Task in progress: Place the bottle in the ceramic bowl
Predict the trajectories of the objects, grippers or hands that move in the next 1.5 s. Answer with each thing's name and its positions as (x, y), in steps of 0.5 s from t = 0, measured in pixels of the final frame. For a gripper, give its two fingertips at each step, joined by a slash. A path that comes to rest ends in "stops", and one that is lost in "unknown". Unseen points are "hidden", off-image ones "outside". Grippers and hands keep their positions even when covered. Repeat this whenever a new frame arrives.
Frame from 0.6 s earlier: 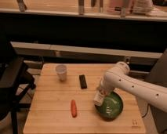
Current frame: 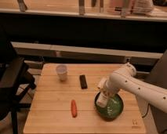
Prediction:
robot gripper: (100, 93)/(108, 97) (101, 93)/(109, 98) (102, 94)/(111, 98) (101, 94)/(112, 99)

